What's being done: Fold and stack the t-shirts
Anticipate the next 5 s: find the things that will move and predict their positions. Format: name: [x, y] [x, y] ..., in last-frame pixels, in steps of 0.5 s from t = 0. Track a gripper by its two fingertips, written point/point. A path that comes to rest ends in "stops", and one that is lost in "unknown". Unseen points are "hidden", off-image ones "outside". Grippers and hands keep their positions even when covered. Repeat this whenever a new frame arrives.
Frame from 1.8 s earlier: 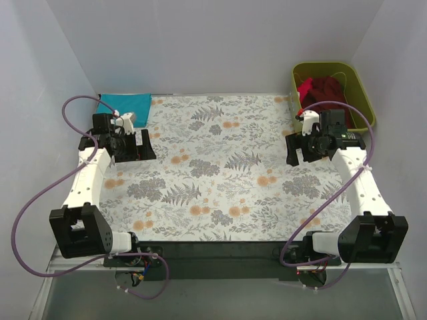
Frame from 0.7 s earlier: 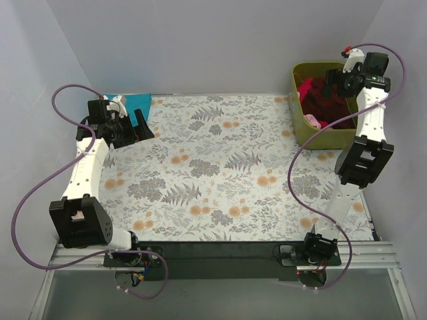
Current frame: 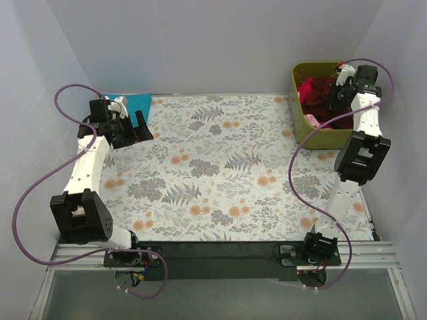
dark red t-shirt: [327, 103] [340, 87] [333, 73] [290, 93] [241, 135] [224, 168] [222, 174] [222, 174] [222, 174] [223, 174] [225, 146]
robot's left gripper: [132, 143]/[153, 137] [131, 140]/[152, 134] [130, 137]/[151, 130] [129, 134]/[151, 128] [130, 136]/[152, 129] [143, 143]/[161, 144] [184, 182]/[196, 192] [197, 190]/[207, 200] [194, 175]/[204, 189] [202, 186]/[203, 187] [189, 123]/[190, 124]
robot's right gripper: [324, 106]/[324, 106] [352, 57]/[352, 57] outside outside [253, 90]/[257, 85] [238, 141]/[250, 126] [255, 180]/[264, 171] [254, 182]/[262, 175] [256, 177]/[256, 177] [257, 167]/[257, 167] [263, 116]/[263, 116]

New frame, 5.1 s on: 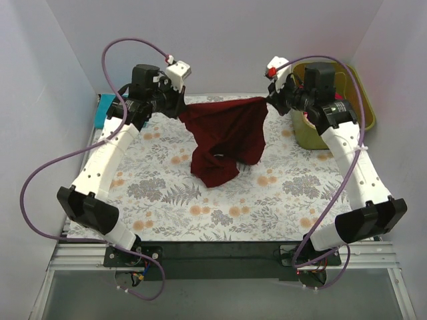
dark red t-shirt: [225, 135] [195, 139] [194, 160] [193, 165] [193, 165] [206, 159] [223, 152] [231, 149] [232, 146] [241, 145] [240, 144]
robot's left gripper: [184, 107]/[186, 108] [151, 74]/[153, 75] [186, 114]/[187, 114] [195, 117]/[197, 118] [198, 121]/[199, 121] [179, 122]/[194, 129] [176, 181]/[187, 191] [206, 187]/[214, 204] [212, 186]/[213, 187] [212, 178]/[220, 194] [241, 181]/[245, 199]
robot's right gripper: [266, 99]/[266, 99] [279, 72]/[280, 71] [233, 130]/[238, 111] [191, 145]/[197, 127] [199, 130]/[202, 123] [235, 106]/[235, 106] [268, 95]/[268, 95] [275, 88]/[275, 88] [282, 85]/[282, 85] [289, 86]/[289, 86] [282, 86]/[282, 86]

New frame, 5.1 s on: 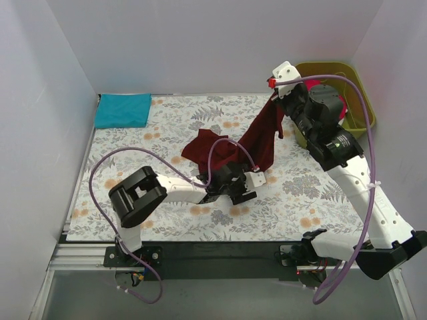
dark red t-shirt: [240, 143] [238, 142] [240, 156] [248, 183] [242, 186] [236, 187] [234, 188] [234, 188] [234, 189] [223, 190] [215, 189]
robot's left gripper: [242, 178]/[248, 195] [242, 172]/[243, 174] [223, 153]/[223, 154] [189, 159]/[189, 160] [181, 152]/[183, 153] [173, 171]/[177, 175] [178, 192]/[185, 200] [179, 195]/[185, 202] [180, 186]/[181, 187] [137, 165]/[139, 165] [127, 156]/[128, 157]
robot's right gripper: [284, 85]/[284, 85] [287, 87]/[287, 87] [292, 87]/[292, 87] [306, 105]/[306, 105] [278, 131]/[278, 131] [278, 129]/[278, 129] [275, 130]/[275, 130] [276, 130]/[276, 130] [275, 136]/[275, 136] [272, 157]/[272, 157] [256, 180]/[256, 180]

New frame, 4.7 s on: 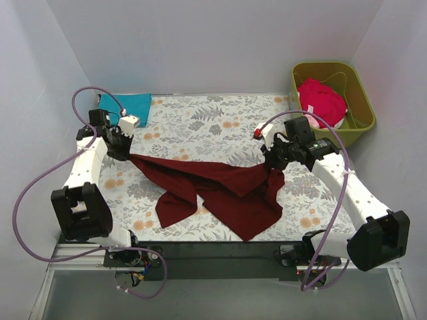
dark red t-shirt: [220, 191] [211, 188] [207, 187] [207, 187] [207, 178] [207, 162] [205, 125] [220, 116] [219, 163] [216, 191] [216, 192]
robot's left gripper: [128, 158]/[129, 158] [126, 150]/[127, 150] [129, 153]/[131, 153] [130, 155]/[131, 156] [131, 157]/[132, 157] [128, 136]/[129, 136] [104, 70]/[106, 71] [62, 68]/[66, 68] [68, 83]/[71, 83] [127, 149]/[129, 149] [137, 139]/[139, 139]
robot's right gripper: [265, 164]/[265, 164] [252, 194]/[253, 190] [245, 197]/[244, 186] [245, 208]/[242, 192] [242, 208]/[240, 197] [255, 137]/[255, 137] [289, 60]/[289, 60] [376, 52]/[376, 52] [371, 57]/[371, 57] [272, 118]/[272, 118] [270, 109]/[270, 109]

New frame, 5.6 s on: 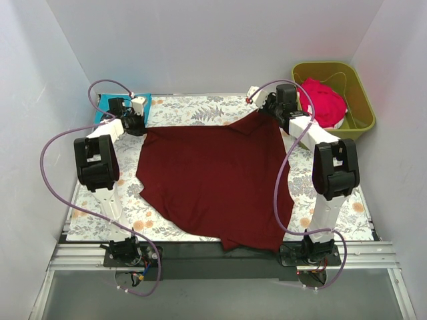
dark red t-shirt: [218, 179] [218, 184] [219, 189] [219, 193] [219, 194] [219, 194] [218, 193] [215, 190] [212, 187] stops
robot's left gripper: [145, 132]/[146, 132] [143, 132]/[145, 133] [138, 138]/[139, 139] [140, 156]/[140, 157] [138, 157]/[139, 158] [130, 151]/[134, 157] [146, 150]/[150, 152] [144, 152]/[147, 153] [147, 143]/[155, 144] [227, 182]/[231, 192] [246, 188]/[249, 199]
robot's right gripper: [270, 104]/[270, 104] [273, 106]/[273, 106] [278, 123]/[278, 123] [278, 152]/[278, 152] [271, 169]/[271, 169] [277, 178]/[282, 164] [272, 158]/[273, 157] [272, 148]/[273, 147] [267, 130]/[270, 126] [271, 175]/[273, 174] [269, 177]/[271, 176]

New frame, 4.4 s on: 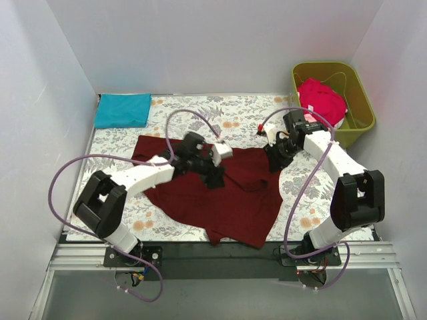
robot's left gripper: [220, 175]/[225, 184] [245, 189]/[249, 201] [248, 178]/[252, 190] [246, 168]/[251, 179] [248, 158]/[253, 167] [236, 152]/[242, 158] [235, 163]/[242, 167] [233, 168]/[242, 170] [232, 168]/[242, 171] [233, 165]/[243, 168] [235, 166]/[238, 167]
robot's right gripper: [270, 171]/[272, 169] [270, 176]/[271, 176] [268, 179]/[270, 178] [269, 178]/[270, 178] [274, 174]/[276, 172] [271, 158]/[274, 156] [264, 163]/[268, 162] [262, 164]/[266, 163] stops

